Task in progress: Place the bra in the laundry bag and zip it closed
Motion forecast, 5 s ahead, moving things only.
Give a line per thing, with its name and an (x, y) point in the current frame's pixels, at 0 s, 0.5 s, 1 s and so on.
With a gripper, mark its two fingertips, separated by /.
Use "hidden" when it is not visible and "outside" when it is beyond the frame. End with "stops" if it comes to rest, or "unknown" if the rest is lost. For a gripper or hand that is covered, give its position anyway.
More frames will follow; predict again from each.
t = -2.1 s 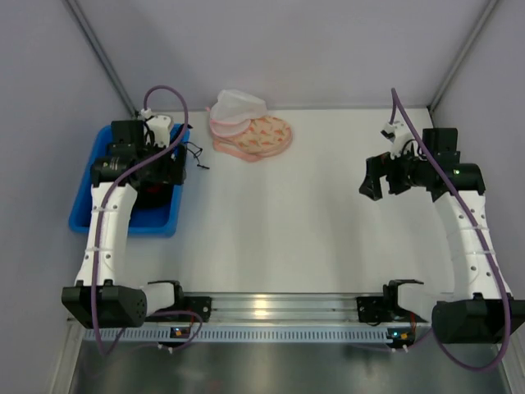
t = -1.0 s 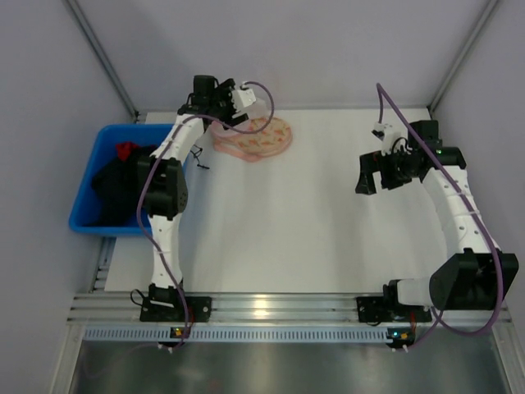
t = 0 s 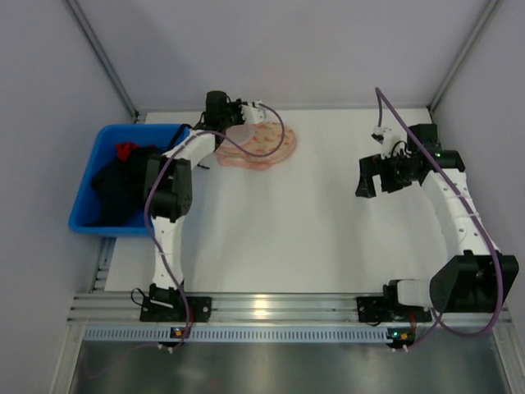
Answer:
white mesh laundry bag with pink trim: (241, 124) (240, 133) (272, 185) (282, 210) (288, 212) (304, 222) (307, 223) (308, 223) (306, 219) (297, 207) (303, 200)
robot's left gripper: (237, 106)/(237, 106) (241, 95)/(241, 95) (270, 162)/(270, 162) (283, 187)/(283, 187) (280, 179)/(286, 183) (260, 180)/(269, 201) (286, 250)/(279, 269) (289, 259)/(286, 263) (286, 239)/(286, 239) (261, 189)/(261, 189) (249, 169)/(254, 169)
robot's right gripper: (357, 194)/(380, 186) (357, 193)/(379, 182) (345, 193)/(360, 173) (314, 205)/(323, 193) (309, 206)/(309, 206) (331, 210)/(331, 210) (333, 211)/(333, 211) (332, 213)/(332, 213) (331, 214)/(331, 214) (329, 218)/(329, 218) (344, 213)/(344, 213)

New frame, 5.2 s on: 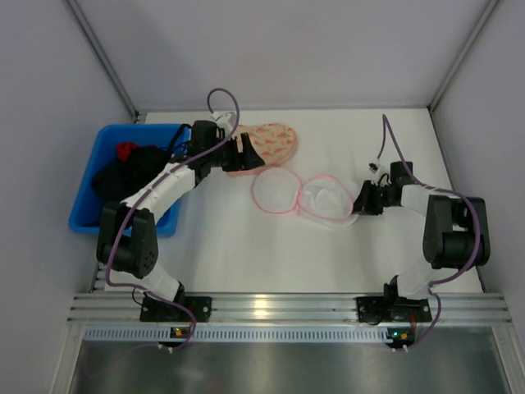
white mesh laundry bag with pink trim: (305, 197) (308, 197) (309, 197) (309, 197) (323, 189) (337, 181) (337, 181) (337, 181) (337, 181) (335, 180) (332, 180)
black bra: (115, 192) (115, 192) (115, 192) (115, 192) (115, 192) (115, 192) (139, 186) (191, 176) (226, 201) (239, 220) (237, 229)
robot's left gripper: (248, 165)/(264, 163) (203, 142)/(229, 146) (114, 181)/(144, 177) (99, 202)/(127, 195) (102, 207)/(127, 200) (124, 198)/(124, 198) (139, 149)/(139, 149) (208, 146)/(208, 146) (244, 166)/(244, 166) (254, 214)/(258, 217) (208, 185)/(222, 189)
robot's right gripper: (349, 211)/(349, 211) (356, 197)/(372, 201) (360, 178)/(381, 177) (311, 208)/(326, 196) (294, 207)/(311, 196) (316, 190)/(335, 183) (319, 178)/(336, 170) (331, 175)/(348, 171) (333, 184)/(349, 180) (331, 204)/(345, 201) (327, 214)/(340, 209)

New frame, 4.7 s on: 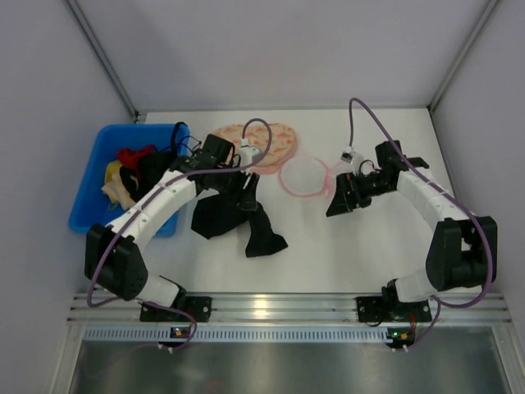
black bra: (236, 222) (237, 236) (237, 236) (237, 236) (237, 236) (237, 236) (237, 236) (240, 225) (240, 201) (217, 150) (211, 116)
robot's left gripper: (245, 200)/(256, 207) (201, 194)/(217, 198) (196, 192)/(211, 201) (210, 203)/(211, 203) (224, 196)/(225, 197) (193, 177)/(205, 185) (193, 191)/(202, 200) (208, 203)/(208, 203) (213, 131)/(213, 131) (185, 78)/(185, 78) (182, 65)/(182, 65)

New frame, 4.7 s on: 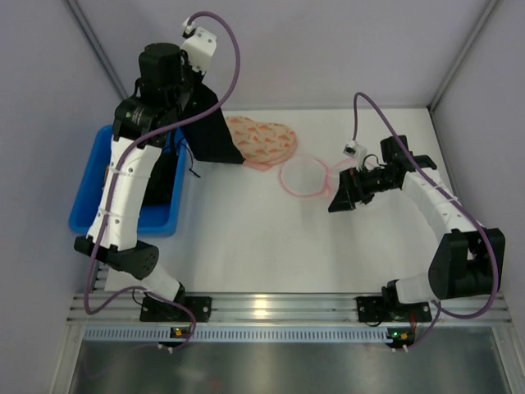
black bra: (207, 126) (215, 108) (224, 89) (222, 136) (240, 192) (255, 214) (251, 211) stops
robot's left gripper: (185, 80)/(185, 80) (192, 50)/(192, 50) (194, 25)/(194, 25) (222, 164)/(222, 164) (254, 246)/(254, 246) (273, 241)/(273, 241) (254, 213)/(259, 221) (225, 146)/(235, 151) (220, 162)/(230, 166) (227, 169)/(227, 169) (225, 165)/(225, 165)
robot's right gripper: (329, 209)/(341, 202) (328, 208)/(341, 202) (328, 209)/(340, 203) (328, 212)/(341, 205) (329, 218)/(341, 212) (330, 221)/(342, 215) (329, 221)/(341, 215) (324, 223)/(335, 218) (325, 223)/(336, 218) stops

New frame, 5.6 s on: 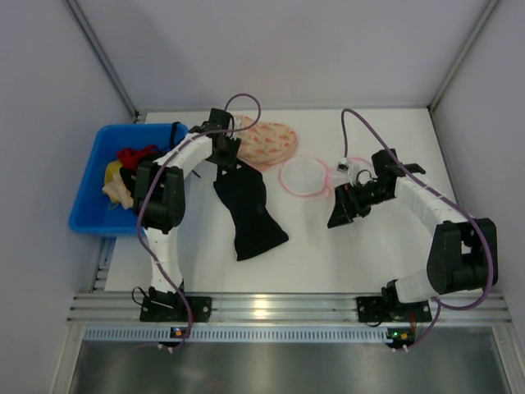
black bra: (249, 209) (249, 209) (249, 209) (249, 211) (257, 232) (259, 238) (259, 238) (259, 238) (237, 200) (242, 200) (244, 200)
robot's left gripper: (219, 164)/(230, 167) (216, 165)/(226, 167) (224, 167)/(224, 167) (228, 165)/(228, 165) (244, 215)/(248, 220) (225, 174)/(233, 178) (233, 198)/(238, 200) (237, 203)/(237, 203) (215, 165)/(215, 165) (237, 191)/(237, 191) (244, 208)/(244, 208)

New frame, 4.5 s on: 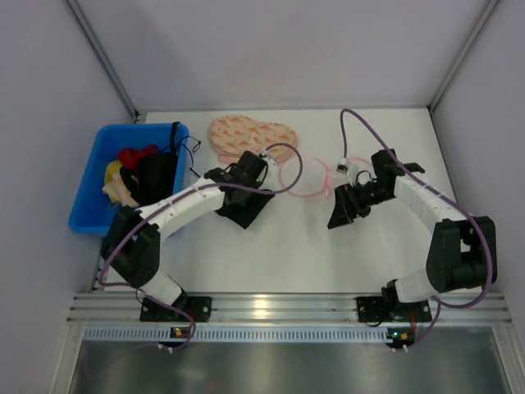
robot's left gripper: (237, 191)/(237, 191) (244, 207)/(244, 207) (249, 197)/(249, 197) (253, 196)/(253, 196) (252, 204)/(252, 204) (254, 206)/(254, 206) (257, 210)/(257, 210) (239, 194)/(261, 206) (241, 198)/(259, 216) (237, 203)/(246, 214) (241, 209)/(242, 209)
robot's right gripper: (328, 227)/(340, 220) (328, 226)/(340, 220) (320, 219)/(332, 219) (295, 201)/(304, 205) (269, 195)/(283, 207) (256, 191)/(267, 202) (258, 198)/(258, 198) (258, 198)/(258, 198) (252, 199)/(252, 199) (252, 200)/(252, 200) (250, 188)/(258, 198)

